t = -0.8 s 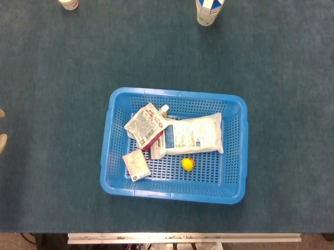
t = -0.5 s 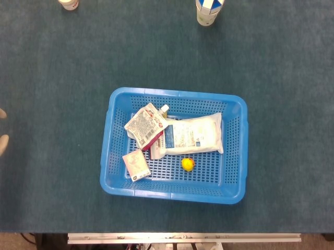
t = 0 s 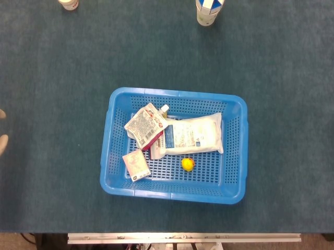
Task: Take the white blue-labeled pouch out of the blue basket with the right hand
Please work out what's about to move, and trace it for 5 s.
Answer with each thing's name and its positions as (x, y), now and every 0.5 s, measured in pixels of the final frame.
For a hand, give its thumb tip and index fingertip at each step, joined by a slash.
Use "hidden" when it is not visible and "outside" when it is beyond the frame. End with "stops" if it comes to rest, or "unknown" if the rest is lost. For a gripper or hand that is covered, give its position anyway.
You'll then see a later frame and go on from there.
white blue-labeled pouch: (186, 136) (186, 136) (186, 136) (186, 136) (186, 136) (185, 138) (180, 142) (179, 145) (181, 145) (181, 146) (196, 124)
white and red spouted pouch: (146, 126) (146, 126) (146, 126) (146, 126) (146, 126) (146, 126) (142, 129) (141, 130) (141, 129) (138, 128) (146, 130)
right robot hand: outside (289, 133)/(282, 90) (250, 147)/(230, 103) (217, 158)/(188, 113) (209, 156)/(180, 111) (198, 157)/(169, 113) (192, 162)/(161, 121) (192, 164)/(161, 124) (192, 162)/(165, 126) (191, 161)/(164, 128) (209, 144)/(183, 104)

